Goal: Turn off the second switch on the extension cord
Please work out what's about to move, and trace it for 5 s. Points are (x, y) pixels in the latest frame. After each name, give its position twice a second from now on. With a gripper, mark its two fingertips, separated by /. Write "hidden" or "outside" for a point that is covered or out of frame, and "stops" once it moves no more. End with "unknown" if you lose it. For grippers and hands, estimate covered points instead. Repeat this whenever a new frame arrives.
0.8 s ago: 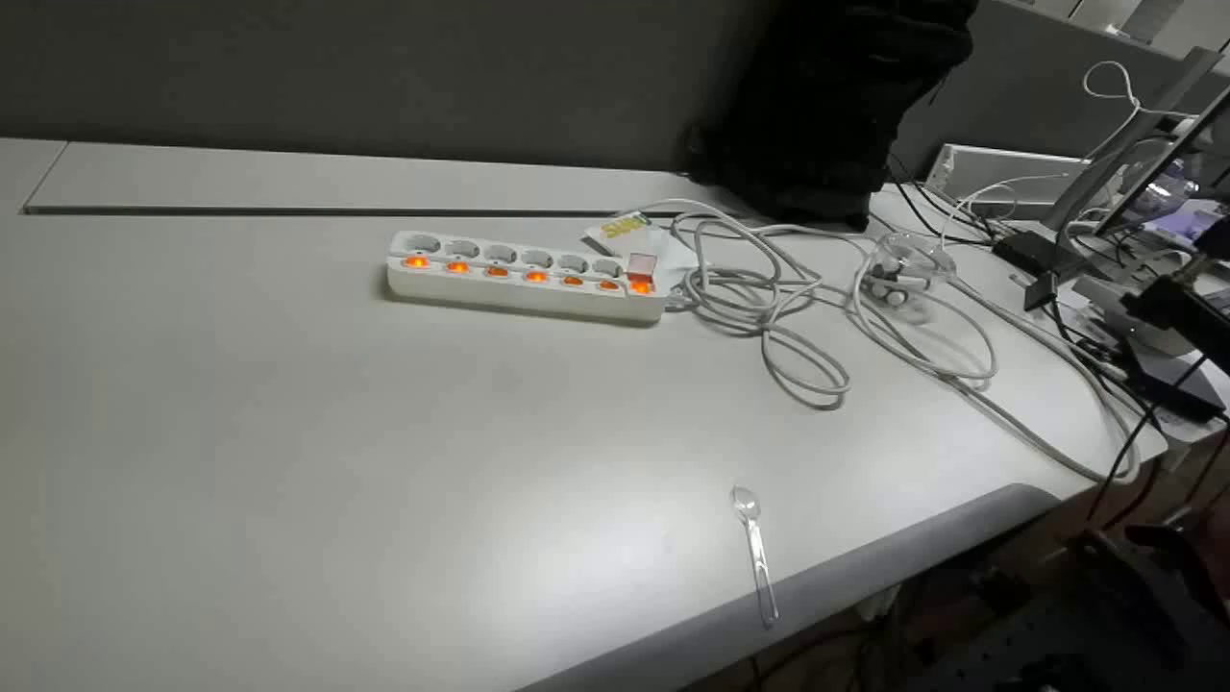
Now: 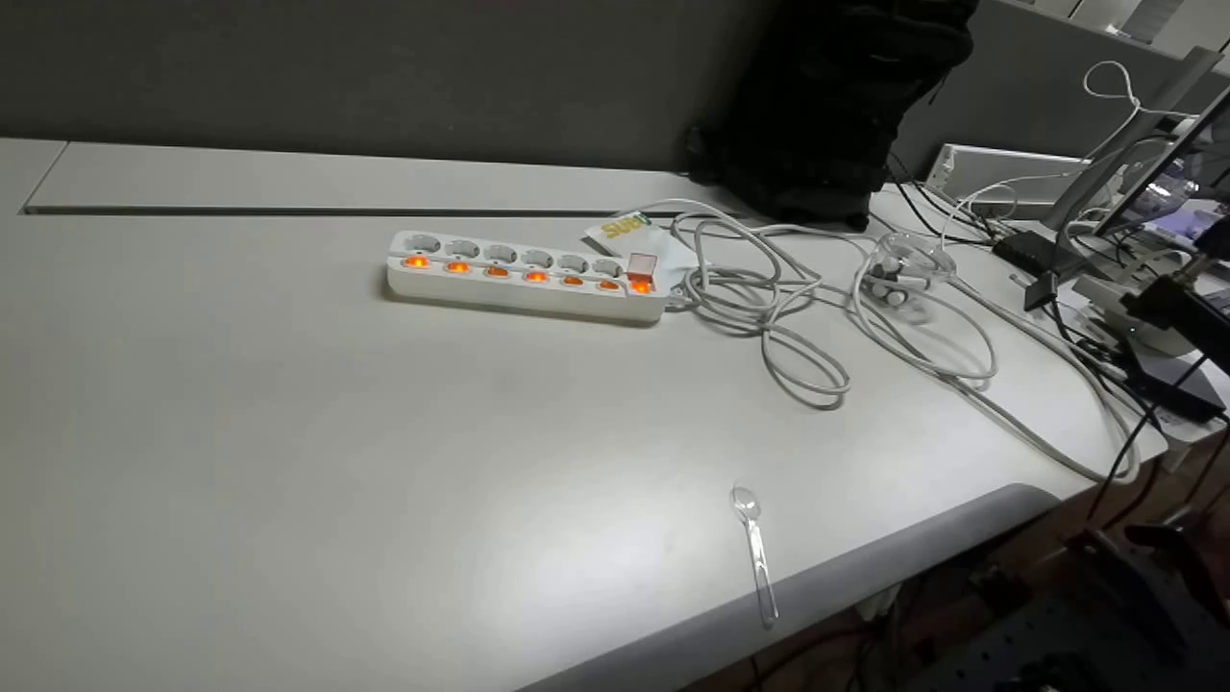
black robot gripper: outside outside (665, 62)/(788, 58) (614, 92)/(701, 90) (555, 128)/(601, 128) (499, 164)/(507, 166) (492, 198)/(500, 199) (484, 228)/(492, 228) (475, 243)/(483, 243) (467, 258)/(474, 258) (464, 262)/(471, 262)

